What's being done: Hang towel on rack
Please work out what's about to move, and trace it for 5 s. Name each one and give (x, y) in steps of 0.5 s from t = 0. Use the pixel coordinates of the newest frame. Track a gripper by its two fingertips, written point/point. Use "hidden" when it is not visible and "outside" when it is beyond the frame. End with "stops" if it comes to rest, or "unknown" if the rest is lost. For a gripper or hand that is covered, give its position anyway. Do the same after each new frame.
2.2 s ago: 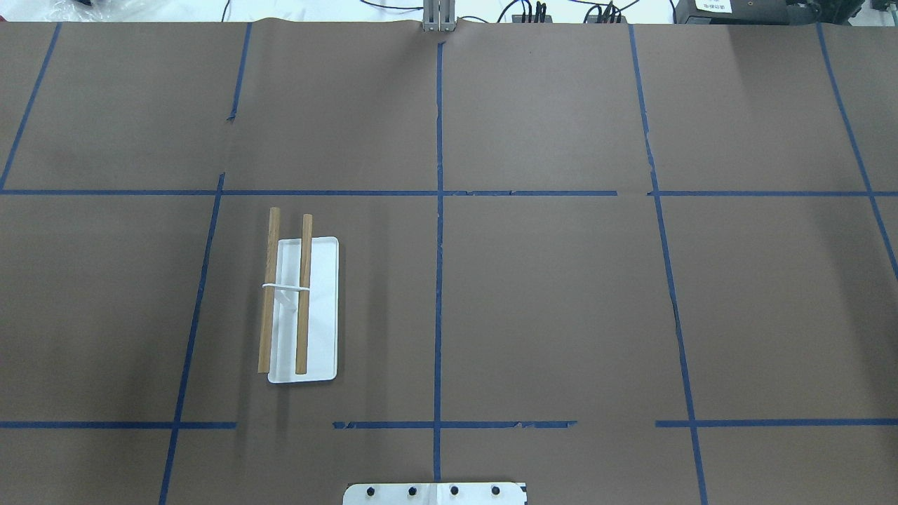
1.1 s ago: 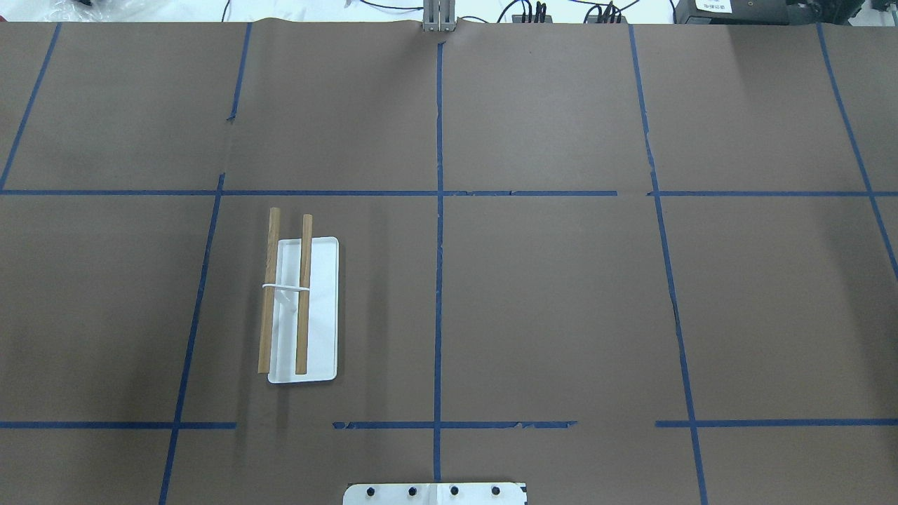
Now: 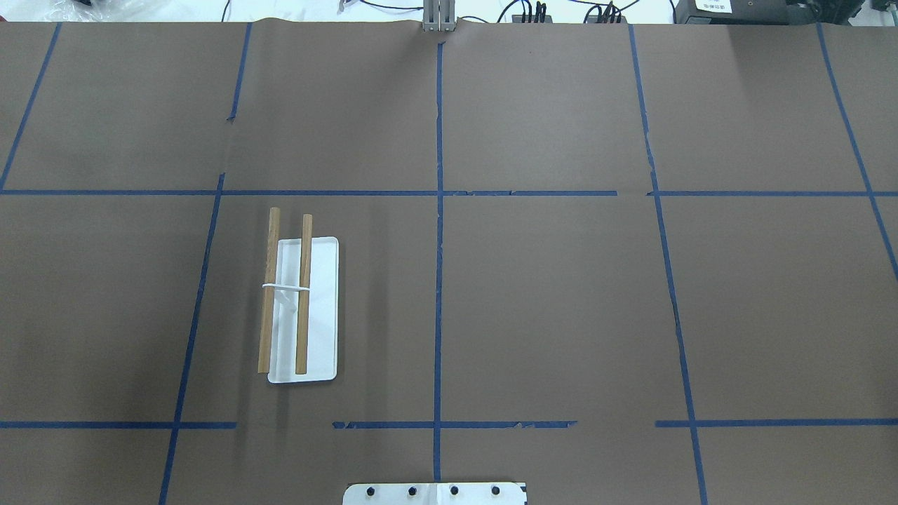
purple towel: hidden hidden hidden hidden hidden hidden (894, 203) (820, 126) (698, 101) (580, 142) (489, 199)
robot's left gripper: outside outside outside outside outside outside outside outside outside/(44, 80) (167, 77)/(208, 59) (307, 129)/(352, 110)
robot's right gripper: outside outside outside outside outside outside outside (864, 76)/(866, 75) (719, 73)/(721, 72) (591, 119)/(593, 118) (487, 188)/(490, 187)

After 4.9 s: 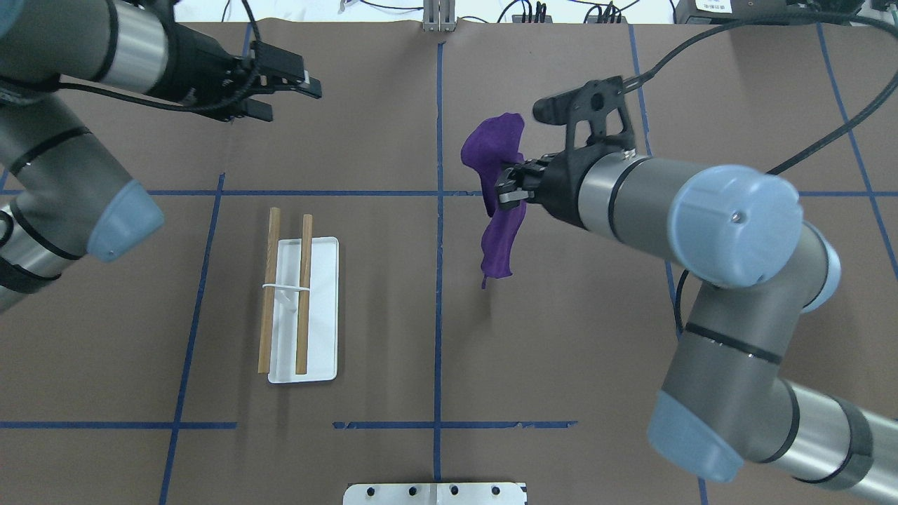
purple towel: (497, 191) (463, 223) (453, 225) (449, 229) (450, 229) (451, 229) (455, 234) (455, 233) (454, 230) (453, 226) (433, 188)
robot's left gripper: (286, 118)/(331, 98) (365, 165)/(413, 144) (400, 164)/(450, 135) (417, 160)/(467, 127) (424, 169)/(471, 139) (431, 177)/(475, 150) (456, 171)/(460, 169) (458, 170)/(459, 170) (457, 167)/(457, 166) (461, 154)/(462, 153) (441, 110)/(442, 109)
robot's right gripper: (502, 176)/(504, 175) (472, 205)/(474, 204) (461, 207)/(464, 206) (455, 212)/(458, 211) (455, 212)/(458, 211) (457, 211)/(460, 210) (459, 210)/(462, 209) (460, 209)/(462, 208) (446, 223)/(495, 202) (524, 251)/(590, 220) (689, 199)/(763, 185)

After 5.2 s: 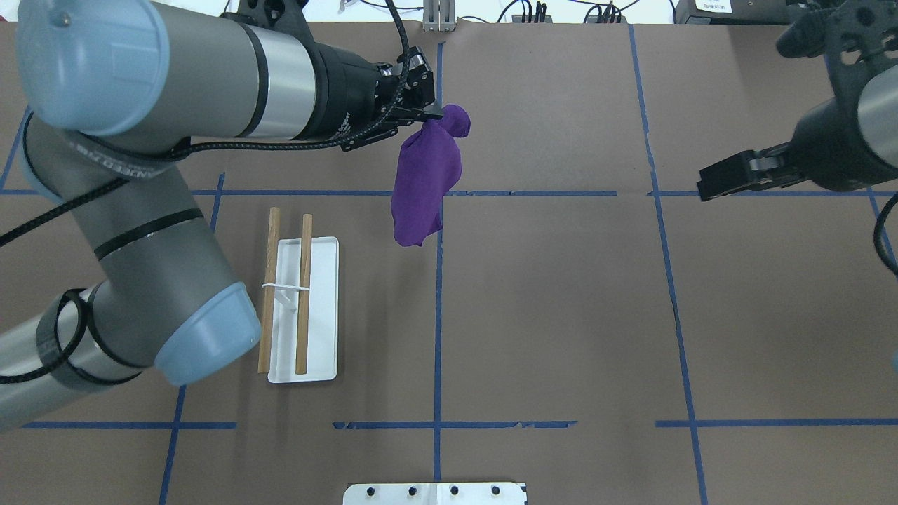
purple towel: (427, 175) (418, 231) (367, 277) (285, 301) (277, 300) (277, 298) (280, 296) (286, 297) (292, 298) stops
robot's left gripper: (433, 120)/(434, 119) (400, 185)/(401, 184) (320, 225)/(321, 225) (226, 238)/(228, 237) (187, 242)/(188, 241) (177, 239)/(178, 238) (170, 240)/(172, 238) (139, 250)/(194, 230) (99, 211)/(171, 205) (73, 171)/(146, 179) (0, 128)/(69, 142)
robot's right gripper: (744, 190)/(822, 174) (888, 177)/outside outside outside outside outside outside outside outside outside outside

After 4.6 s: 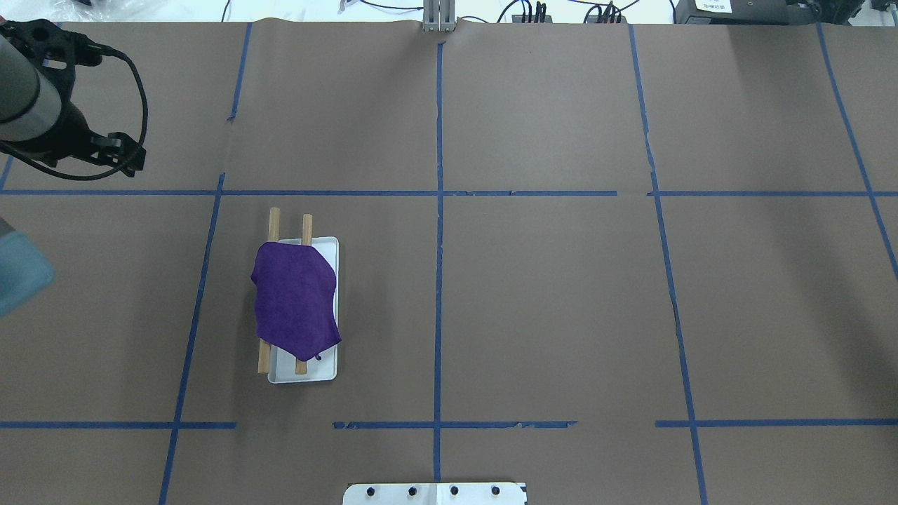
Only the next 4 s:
robot's left gripper: (66, 162)/(137, 172) outside/(39, 136) outside outside outside outside stops

